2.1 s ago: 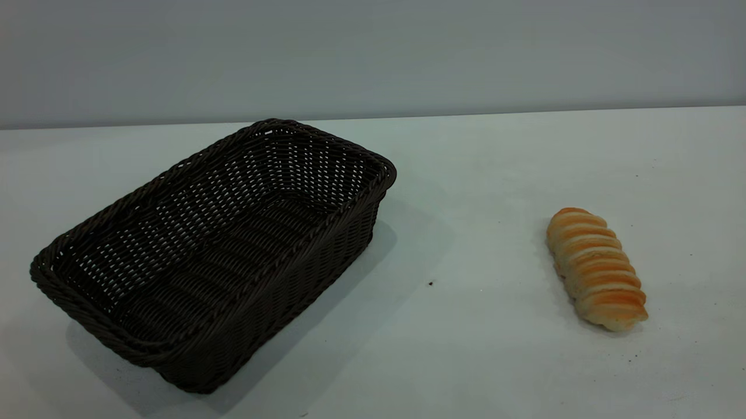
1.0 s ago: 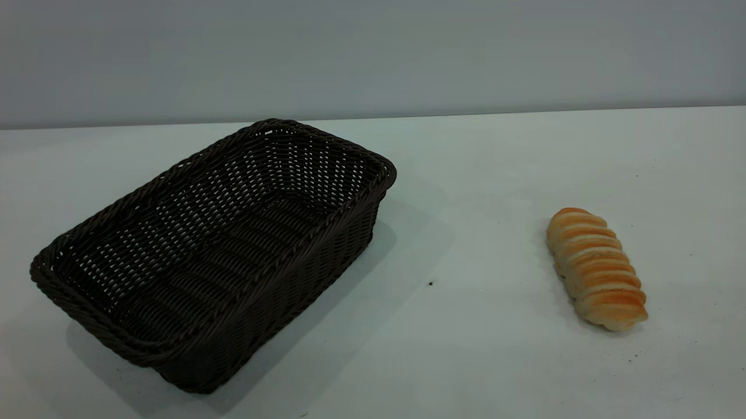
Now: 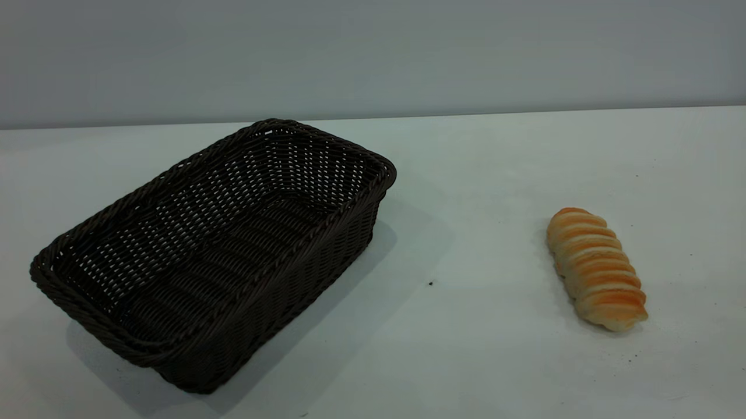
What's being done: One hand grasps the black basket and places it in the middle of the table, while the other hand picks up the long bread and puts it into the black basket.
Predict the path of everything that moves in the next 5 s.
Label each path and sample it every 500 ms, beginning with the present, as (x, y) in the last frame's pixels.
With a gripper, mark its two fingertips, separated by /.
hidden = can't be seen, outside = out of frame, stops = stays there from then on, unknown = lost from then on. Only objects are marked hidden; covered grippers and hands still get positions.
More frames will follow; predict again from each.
black wicker basket: (219, 250) (219, 250) (219, 250) (219, 250) (220, 249) (222, 248) (244, 243) (297, 225) (324, 213) (332, 227) (336, 229)
robot's left gripper: outside outside outside (9, 284)/(74, 244) (51, 301)/(113, 259) (65, 331)/(124, 290) (140, 342)/(165, 326) (166, 269)/(178, 262) (206, 224)/(218, 222) (194, 243)/(223, 241) (135, 134)/(186, 138)

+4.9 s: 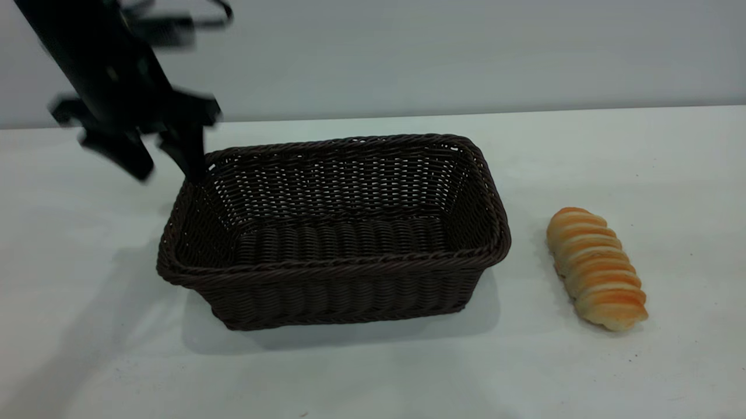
long ridged bread: (597, 269) (597, 269) (597, 268) (598, 268) (596, 190) (447, 173) (405, 228) (403, 239) stops
robot's left gripper: (152, 176)/(205, 179) (67, 6)/(124, 9) outside outside outside outside outside outside outside outside outside
robot's right gripper: outside (733, 104)/outside (625, 196)/(662, 198) (580, 272)/(612, 274) (606, 208)/(609, 208) (437, 109)/(445, 111) (460, 121)/(496, 123) (743, 169)/outside outside outside outside

